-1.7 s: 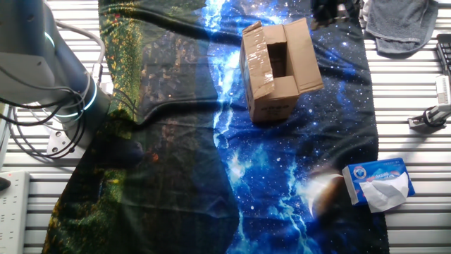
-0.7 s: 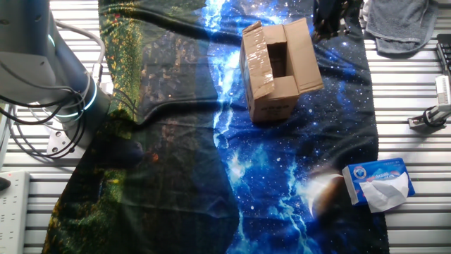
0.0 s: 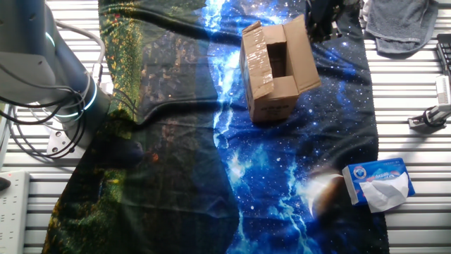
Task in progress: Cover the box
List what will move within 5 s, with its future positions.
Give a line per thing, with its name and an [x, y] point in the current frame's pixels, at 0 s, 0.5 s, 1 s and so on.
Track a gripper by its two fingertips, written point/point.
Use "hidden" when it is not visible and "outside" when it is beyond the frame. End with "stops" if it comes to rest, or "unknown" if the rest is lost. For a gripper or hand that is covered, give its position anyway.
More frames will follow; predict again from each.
gripper: [305, 45]/[305, 45] [298, 42]/[298, 42] [289, 42]/[289, 42] [287, 43]/[287, 43] [286, 43]/[286, 43] [286, 43]/[286, 43] [286, 43]/[286, 43] [286, 43]/[286, 43] [283, 52]/[283, 52] [281, 55]/[281, 55] [275, 57]/[275, 57]

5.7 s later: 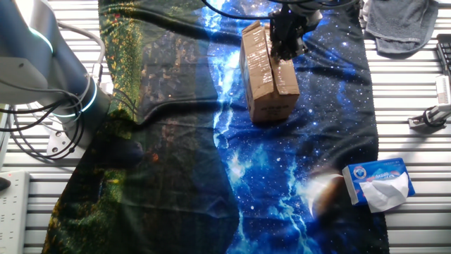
gripper: [275, 58]/[275, 58] [273, 55]/[277, 61] [275, 54]/[279, 60] [274, 51]/[279, 57] [272, 50]/[276, 56] [270, 49]/[277, 57] [269, 47]/[279, 58] [267, 46]/[278, 56] [261, 46]/[273, 55] [261, 48]/[274, 57] [261, 51]/[274, 59]

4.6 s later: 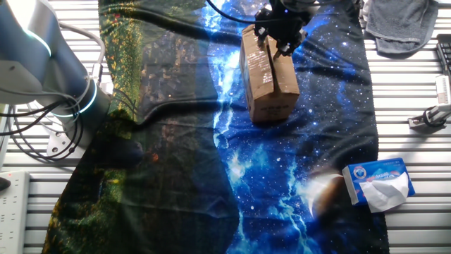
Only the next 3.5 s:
gripper: [261, 48]/[274, 57] [261, 52]/[274, 60] [261, 53]/[274, 61] [264, 56]/[271, 60] stops

